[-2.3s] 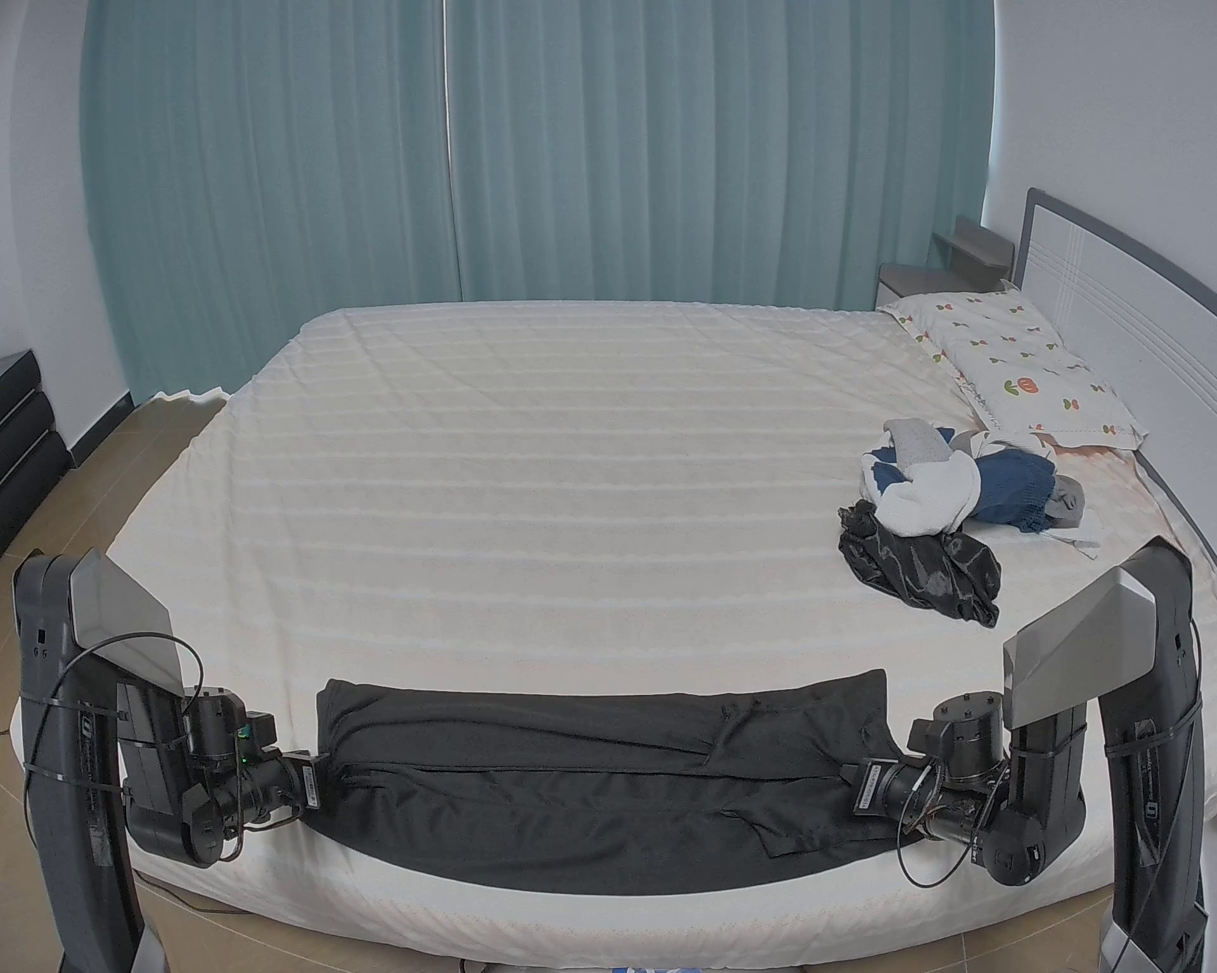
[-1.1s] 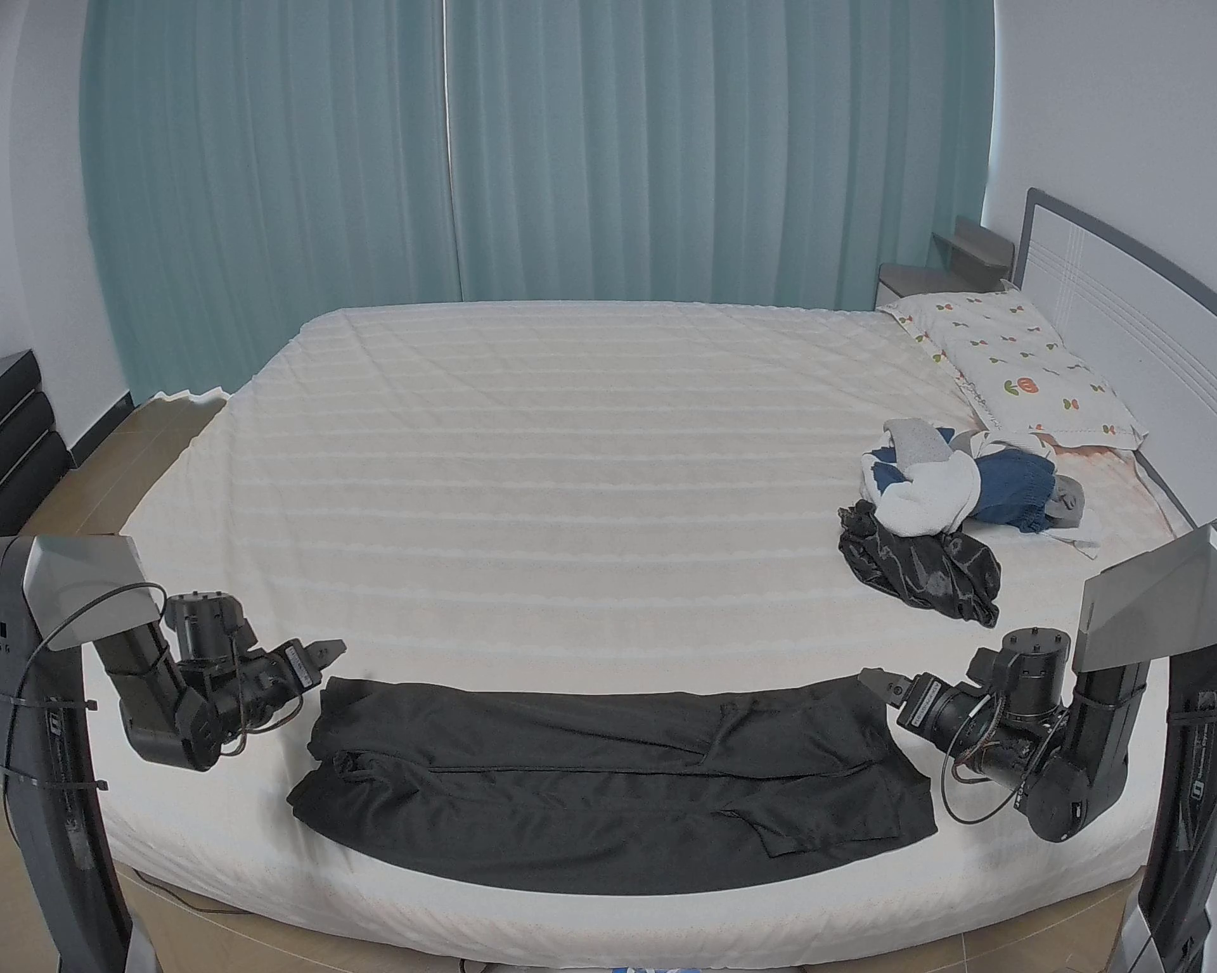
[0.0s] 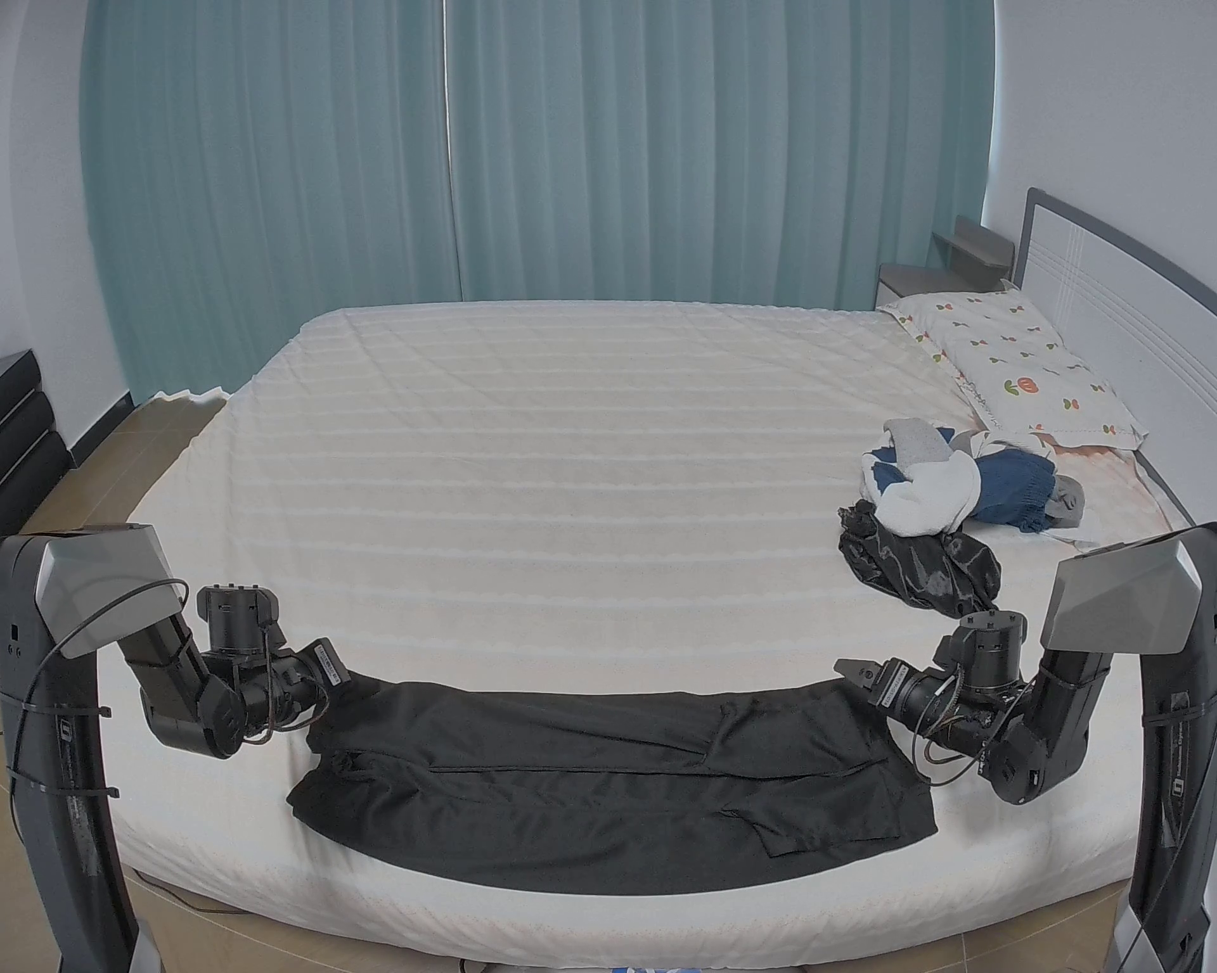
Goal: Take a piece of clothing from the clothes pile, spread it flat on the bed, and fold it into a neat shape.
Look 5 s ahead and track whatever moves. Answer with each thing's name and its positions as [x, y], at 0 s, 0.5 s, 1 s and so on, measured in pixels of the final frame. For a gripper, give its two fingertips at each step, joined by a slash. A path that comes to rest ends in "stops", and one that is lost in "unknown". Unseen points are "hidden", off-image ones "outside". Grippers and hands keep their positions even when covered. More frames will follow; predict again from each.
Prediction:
robot's left gripper: [341, 669]/[344, 667] [325, 659]/[328, 657] [308, 667]/[343, 640] [298, 707]/[358, 685] [311, 756]/[380, 754] [319, 747]/[323, 746] [305, 738]/[310, 738] stops
robot's right gripper: [841, 658]/[893, 689] [876, 645]/[879, 647] [863, 637]/[897, 660] [874, 650]/[926, 684] [873, 674]/[926, 705] [869, 690]/[924, 719] [871, 700]/[926, 728] [843, 727]/[900, 749] [831, 750]/[893, 758] [864, 751]/[871, 752] [882, 726]/[885, 726]

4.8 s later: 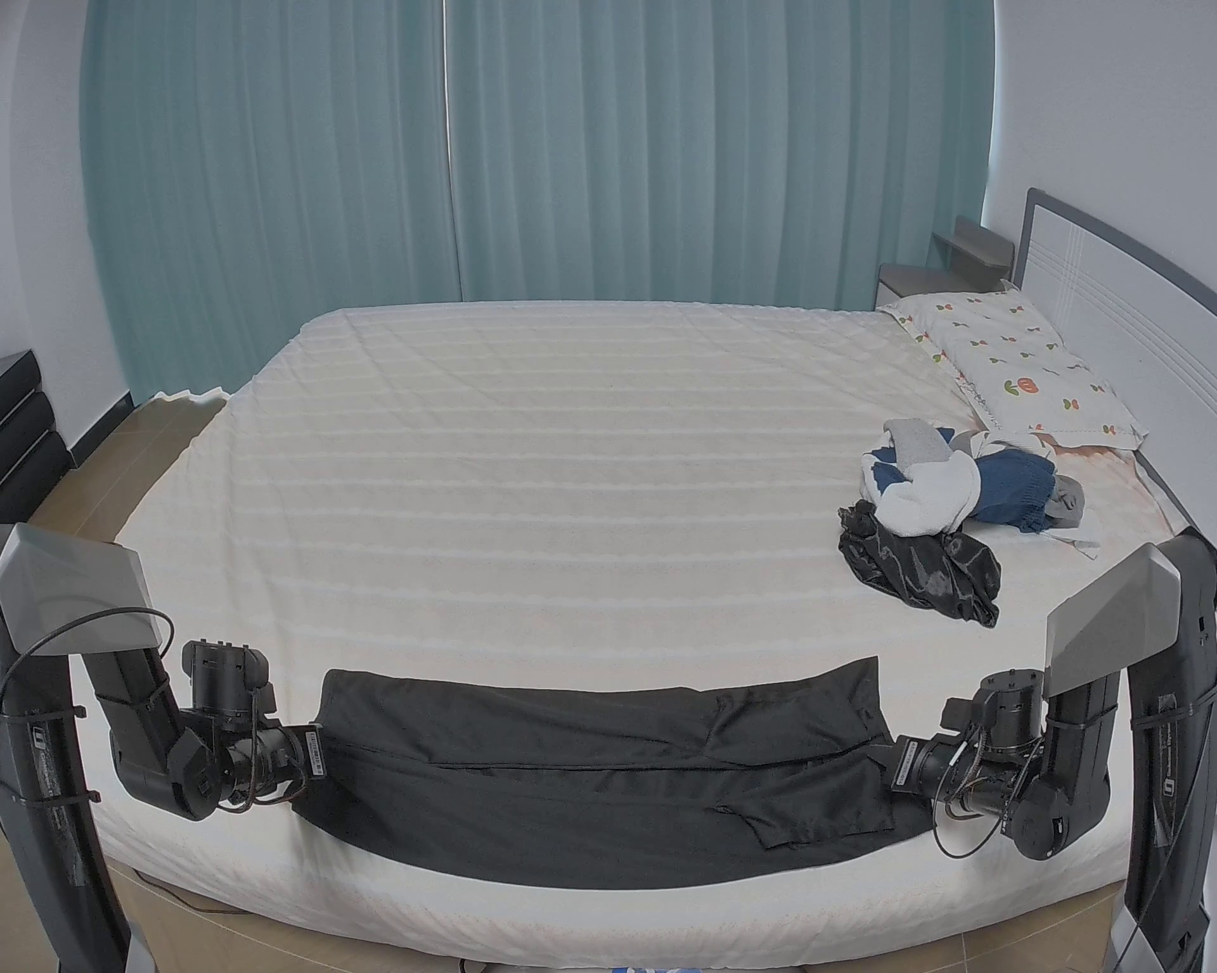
robot's left gripper: [309, 743]/[313, 742] [310, 741]/[314, 740] [277, 748]/[347, 745] [260, 733]/[332, 729] [293, 711]/[362, 704] [313, 729]/[380, 723] [328, 736]/[397, 732] [359, 724]/[364, 724] [334, 720]/[339, 720] [302, 719]/[308, 718] [303, 719]/[308, 718]
robot's right gripper: [874, 743]/[877, 744] [883, 714]/[886, 715] [855, 716]/[908, 729] [879, 698]/[936, 720] [876, 706]/[929, 742] [878, 725]/[935, 760] [870, 735]/[929, 769] [870, 742]/[930, 774] stops

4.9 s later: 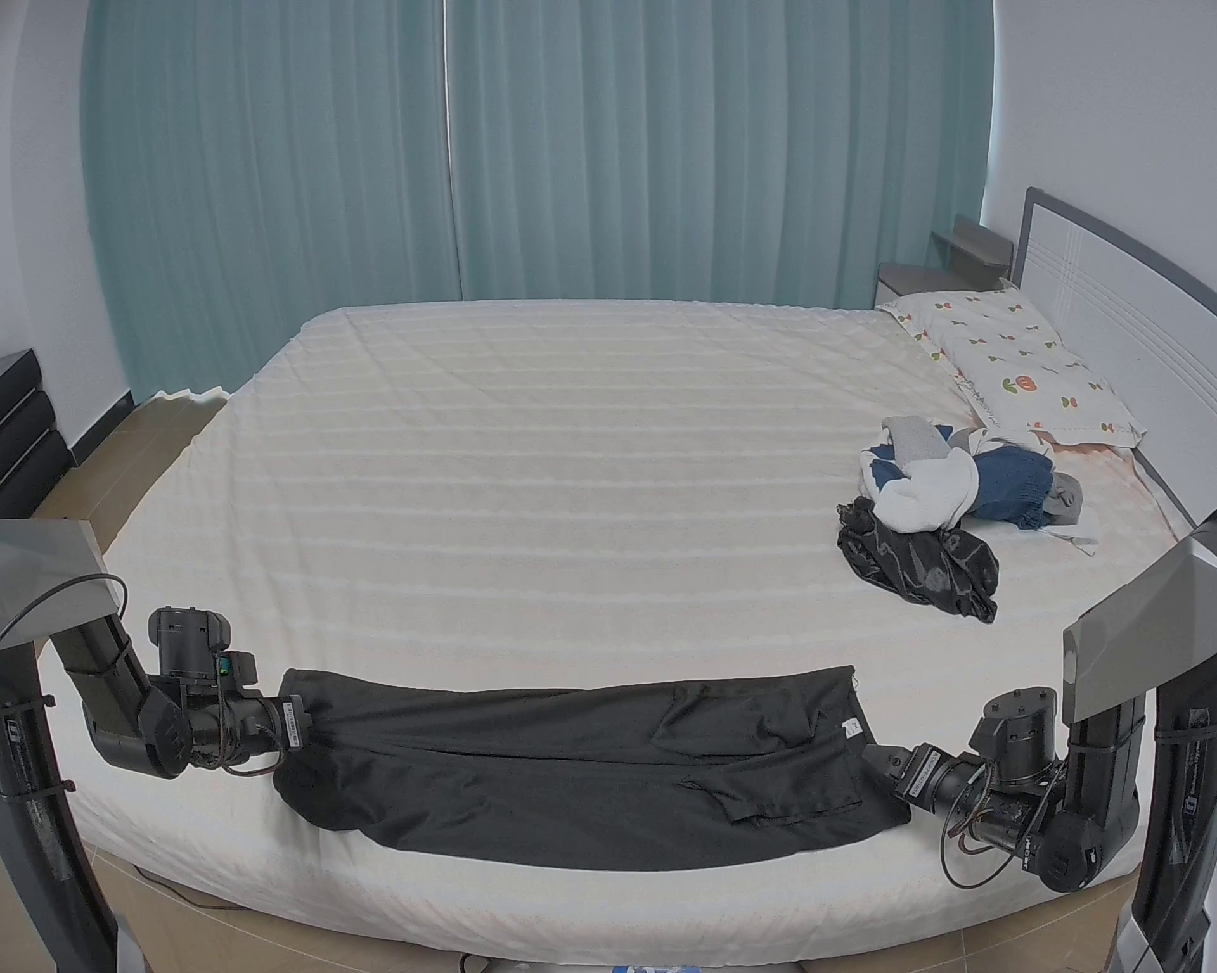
black trousers: [597, 768] [594, 753] [584, 748] [553, 749] [512, 749] [475, 747] [470, 756] [474, 751] [477, 732] [475, 722] [551, 726]
robot's left gripper: [303, 719]/[308, 718] [307, 711]/[312, 710] [332, 693]/[337, 692] [370, 692]/[377, 691] [461, 658]/[468, 656] [533, 654]/[539, 652] [542, 674]/[590, 658] [503, 720]/[590, 682] [431, 745]/[509, 699] [400, 741]/[462, 679] [376, 728]/[431, 664]
robot's right gripper: [871, 745]/[931, 776] [870, 745]/[930, 776] [870, 745]/[930, 777] [870, 745]/[930, 776] [870, 745]/[930, 777] [870, 747]/[930, 779] [870, 748]/[931, 779] [870, 749]/[930, 781] [868, 748]/[928, 779] [858, 721]/[924, 743] [819, 703]/[892, 715]

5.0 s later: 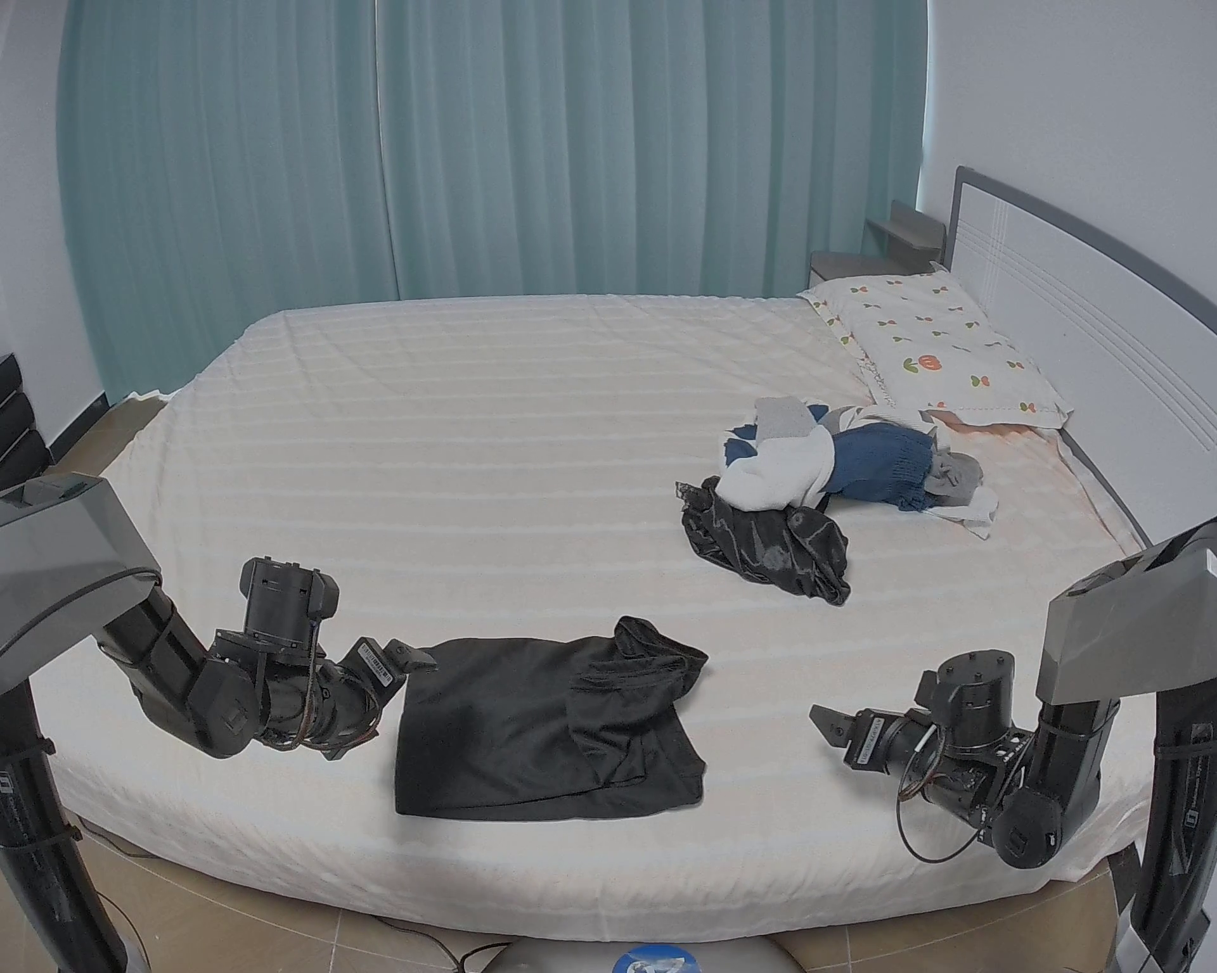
black trousers: [551, 726] [643, 726] [706, 727] [719, 731] [721, 732] [723, 732] [723, 732] [727, 732] [732, 734] [736, 749] [742, 772]
robot's right gripper: [819, 703]/[892, 715] [763, 686]/[845, 695] [731, 665]/[821, 660] [779, 696]/[866, 676] [868, 756]/[950, 737] [896, 729]/[969, 730] [835, 722]/[900, 741] [879, 754]/[883, 755] [895, 767]/[902, 768] [877, 694]/[939, 718] [840, 645]/[896, 680]

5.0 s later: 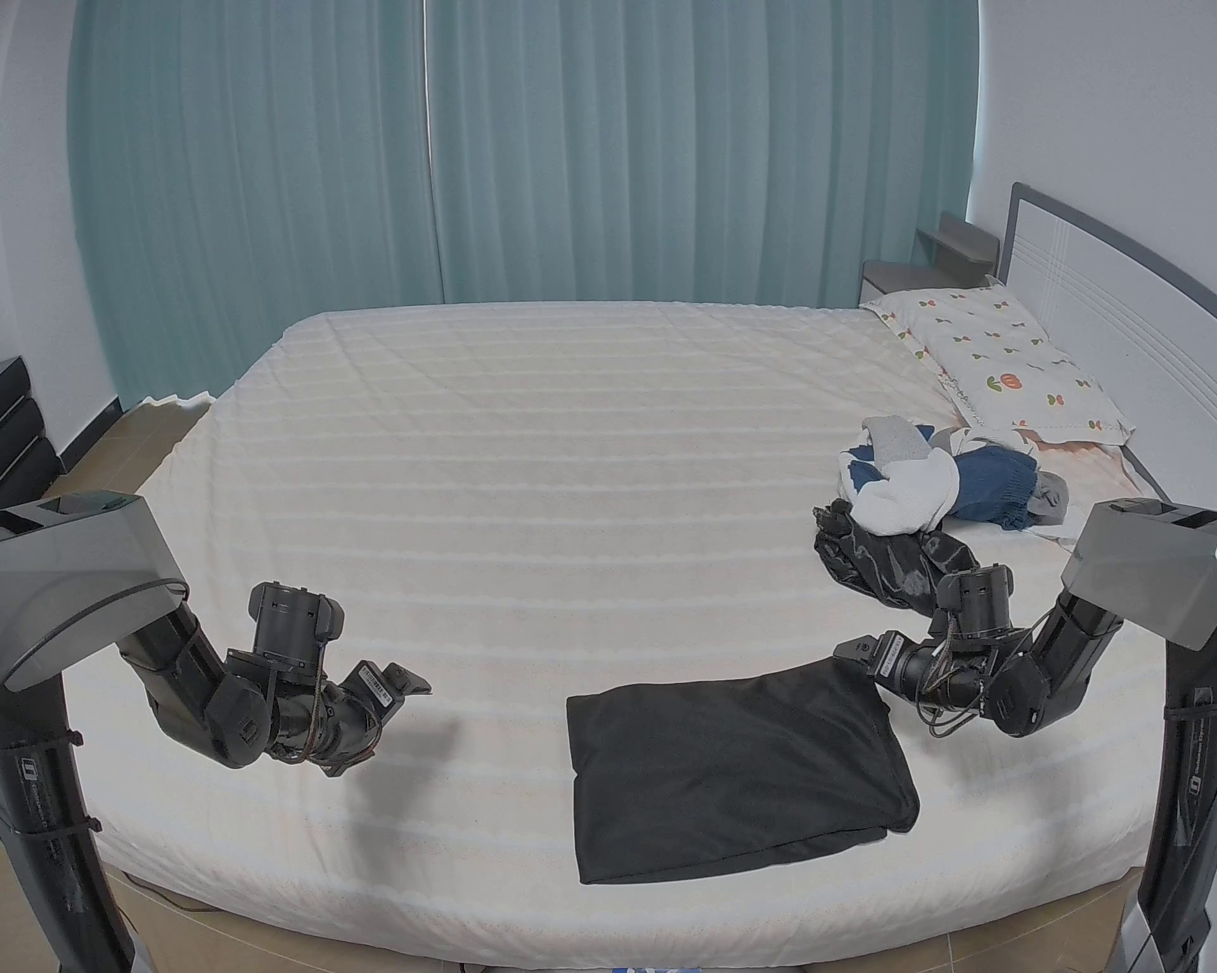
black trousers: [742, 772] [742, 770] [743, 768] [743, 768] [737, 746] [735, 739] [736, 739] [740, 739] [740, 739] [740, 739] [703, 739]
robot's right gripper: [840, 645]/[896, 680] [866, 650]/[869, 653] [882, 650]/[887, 655] [861, 675]/[915, 711] [865, 749]/[923, 769] [894, 774]/[898, 775] [907, 779]/[910, 780] [917, 780]/[921, 780] [889, 760]/[946, 775] [878, 697]/[925, 749] [881, 695]/[924, 751]

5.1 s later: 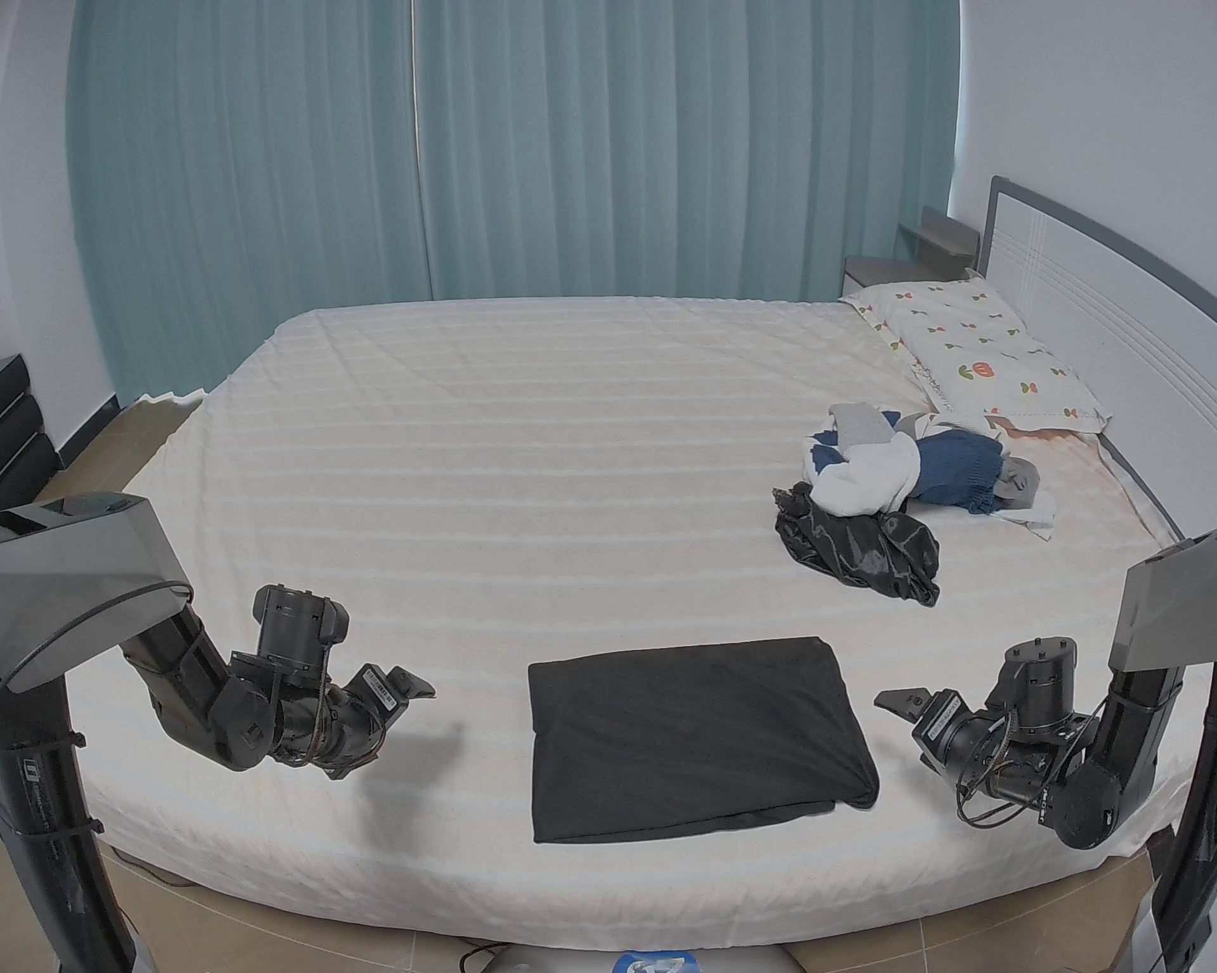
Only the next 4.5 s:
black trousers: [696, 739] [612, 741] [606, 736] stops
robot's left gripper: [377, 751]/[433, 692] [378, 752]/[434, 693] [380, 754]/[437, 695] [391, 740]/[459, 698] [420, 733]/[491, 709] [446, 727]/[480, 713] [456, 712]/[460, 710] [451, 705]/[455, 703] [447, 706]/[451, 703] [441, 714]/[445, 712]
robot's right gripper: [883, 692]/[925, 749] [882, 705]/[925, 760] [880, 708]/[924, 763] [879, 711]/[923, 765] stops

